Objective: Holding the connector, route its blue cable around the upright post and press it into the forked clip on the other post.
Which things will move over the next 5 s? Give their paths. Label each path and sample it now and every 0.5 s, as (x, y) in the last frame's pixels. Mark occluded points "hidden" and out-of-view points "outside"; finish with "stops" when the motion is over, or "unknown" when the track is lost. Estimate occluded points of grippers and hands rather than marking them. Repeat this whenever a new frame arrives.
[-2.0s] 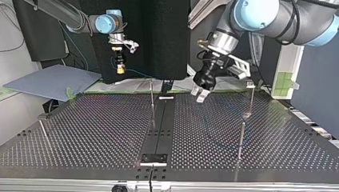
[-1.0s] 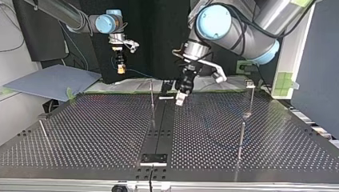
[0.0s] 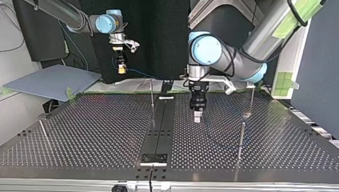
robot's left gripper: (198, 118) (206, 120) (201, 122) (206, 127) (209, 131) (212, 134) (213, 136) (208, 131) (206, 123) (206, 117) (201, 110)

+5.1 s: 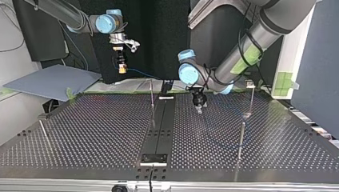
robot's left gripper: (202, 109) (200, 108) (200, 103) (197, 97) (191, 89) (179, 87) (171, 83) (167, 79) (164, 79) stops
robot's right gripper: (123, 69) (123, 69) (123, 69) (123, 69) (123, 70) (124, 70) (124, 72) (127, 71) (131, 71) (134, 71) (136, 71)

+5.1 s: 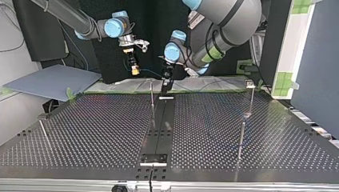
robot's right gripper: (136, 71) (136, 71) (136, 71) (135, 72) (134, 75) (130, 77) (127, 79) (132, 76) (135, 74) (138, 74) (139, 74)

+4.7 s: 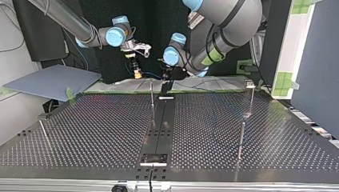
robot's left gripper: (163, 82) (164, 82) (161, 84) (161, 85) (160, 86) (159, 90) (160, 94) (160, 94) (158, 93) (163, 88) (166, 83)
robot's right gripper: (139, 74) (138, 76) (135, 78) (131, 79) (131, 80) (130, 84) (127, 86) stops

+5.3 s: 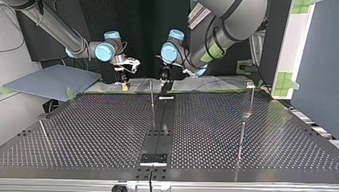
robot's left gripper: (161, 82) (159, 71) (165, 61) (168, 60) (173, 61) (177, 63) (172, 67) (162, 71) (153, 70) (151, 68) (157, 67)

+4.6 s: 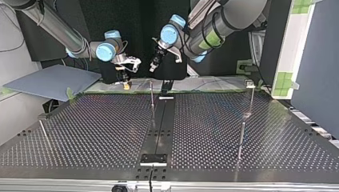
blue cable with connector: (206, 105) (206, 105) (206, 105) (206, 105) (206, 105) (208, 104) (208, 104) (208, 103) (208, 102) (204, 100) (201, 100)
robot's left gripper: (152, 68) (158, 66) (163, 68) (165, 69) (165, 69) (169, 64) (173, 62) (173, 63) (175, 62) (175, 63) (167, 65)
robot's right gripper: (128, 85) (128, 85) (128, 85) (128, 85) (128, 85) (131, 83) (135, 79) (131, 77) (131, 71) (126, 61) (126, 53)

